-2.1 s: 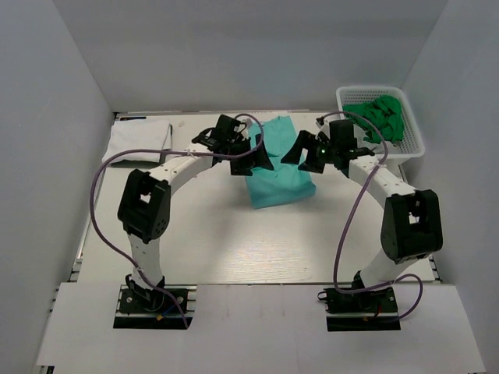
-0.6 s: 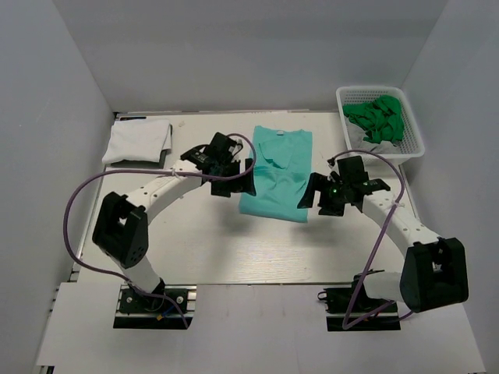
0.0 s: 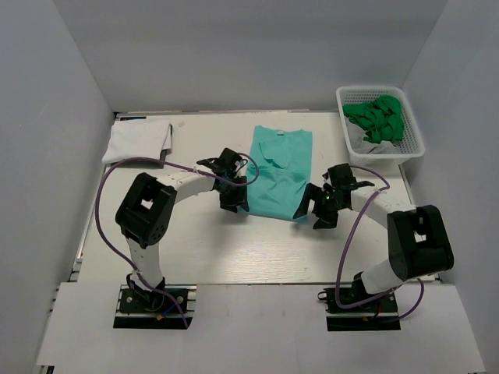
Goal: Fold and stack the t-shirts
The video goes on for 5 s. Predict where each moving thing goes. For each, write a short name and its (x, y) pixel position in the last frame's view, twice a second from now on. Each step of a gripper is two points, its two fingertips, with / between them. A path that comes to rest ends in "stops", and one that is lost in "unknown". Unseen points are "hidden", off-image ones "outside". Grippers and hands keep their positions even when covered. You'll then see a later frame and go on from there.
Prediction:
teal t-shirt: (278, 174) (279, 174) (277, 182) (272, 202) (271, 200) (271, 197) (271, 193) (271, 188) (271, 186) (271, 186) (271, 182)
robot's left gripper: (237, 211)/(249, 210) (248, 211)/(248, 211) (245, 218)/(245, 218) (233, 228)/(233, 228) (232, 202)/(232, 202) (237, 181)/(237, 181) (242, 171)/(242, 171) (241, 169)/(248, 167) (238, 159)/(258, 152) (249, 167)/(267, 161) (246, 166)/(263, 158)
robot's right gripper: (294, 217)/(313, 226) (295, 216)/(305, 221) (303, 223)/(303, 223) (306, 238)/(306, 238) (305, 213)/(305, 213) (304, 189)/(304, 189) (303, 177)/(303, 177) (297, 167)/(306, 173) (293, 147)/(309, 157) (281, 152)/(293, 162) (279, 144)/(291, 155)

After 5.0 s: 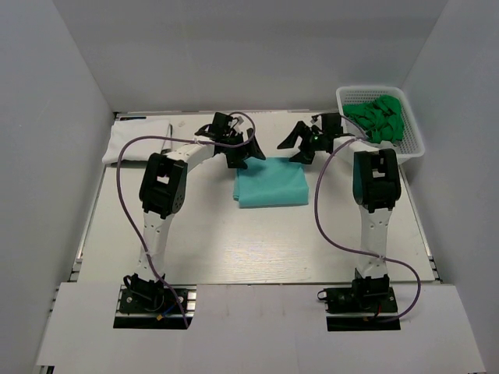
teal t-shirt: (271, 182) (271, 179) (271, 179) (271, 178) (271, 178) (271, 178) (272, 178) (273, 177) (244, 164) (199, 144) (179, 132)
robot's left gripper: (246, 166)/(264, 158) (243, 155)/(261, 149) (253, 197)/(272, 192) (252, 200)/(269, 193) (245, 180)/(266, 177) (231, 185)/(253, 181) (240, 179)/(257, 176) (252, 174)/(252, 174) (228, 159)/(228, 159) (189, 124)/(189, 124) (164, 114)/(164, 114)
robot's right gripper: (279, 147)/(291, 159) (285, 128)/(299, 137) (276, 177)/(288, 188) (280, 181)/(290, 192) (287, 166)/(300, 172) (296, 169)/(313, 175) (299, 175)/(317, 181) (312, 169)/(333, 175) (317, 170)/(339, 176) (321, 163)/(344, 169) (320, 160)/(343, 166)

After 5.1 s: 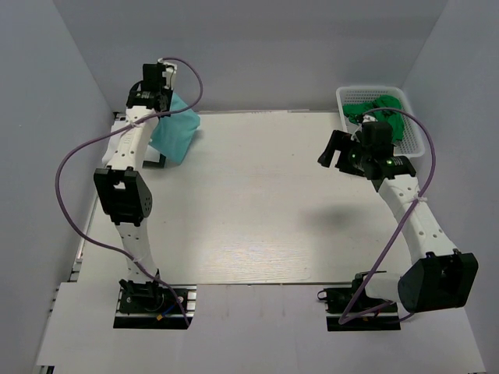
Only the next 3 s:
teal t-shirt: (174, 129) (156, 130) (144, 129) (141, 138) stops
robot's left gripper: (157, 111)/(157, 111) (137, 113)/(137, 113) (122, 113)/(122, 113) (117, 128)/(117, 128) (95, 130)/(119, 125) (158, 147)/(183, 139) (173, 197)/(197, 190)
robot's right gripper: (320, 159)/(343, 166) (316, 161)/(338, 168) (314, 160)/(336, 167) (311, 157)/(332, 165) (308, 158)/(329, 165) (309, 176)/(329, 183) (307, 207)/(325, 213)

